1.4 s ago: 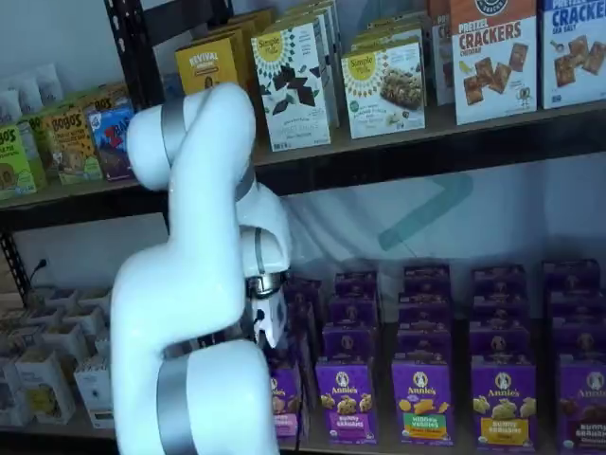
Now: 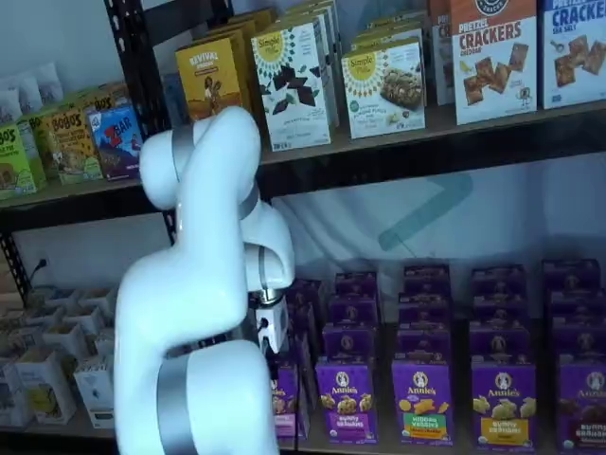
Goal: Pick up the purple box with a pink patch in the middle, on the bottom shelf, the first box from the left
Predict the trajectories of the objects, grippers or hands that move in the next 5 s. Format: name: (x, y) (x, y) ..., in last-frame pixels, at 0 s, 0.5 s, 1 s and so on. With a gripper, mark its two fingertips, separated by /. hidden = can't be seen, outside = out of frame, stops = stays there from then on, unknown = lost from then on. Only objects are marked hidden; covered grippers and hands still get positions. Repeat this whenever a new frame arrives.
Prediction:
gripper: (274, 375)/(284, 348) (276, 379)/(286, 352) (277, 384)/(287, 356) (277, 389)/(287, 362) (280, 391)/(288, 365) (282, 390)/(289, 369) (283, 389)/(289, 370) stops

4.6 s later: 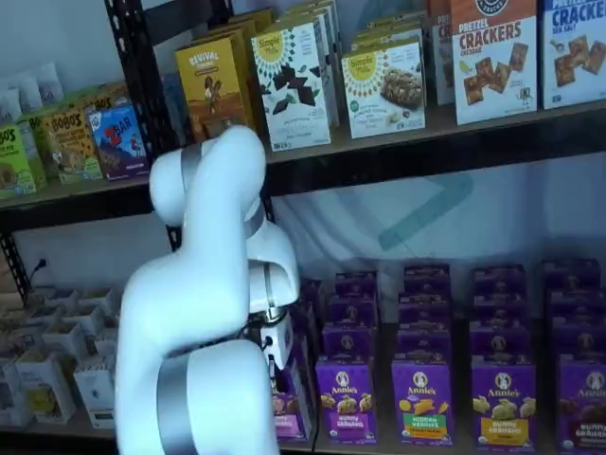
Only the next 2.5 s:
purple Annie's box with pink patch: (278, 397) (280, 396) (281, 394) (283, 392) (285, 389) (287, 388)
gripper: (284, 385)/(288, 374) (284, 384)/(288, 373) (286, 380)/(290, 368) (286, 376)/(290, 363) (287, 372)/(291, 360) (293, 371)/(297, 358)

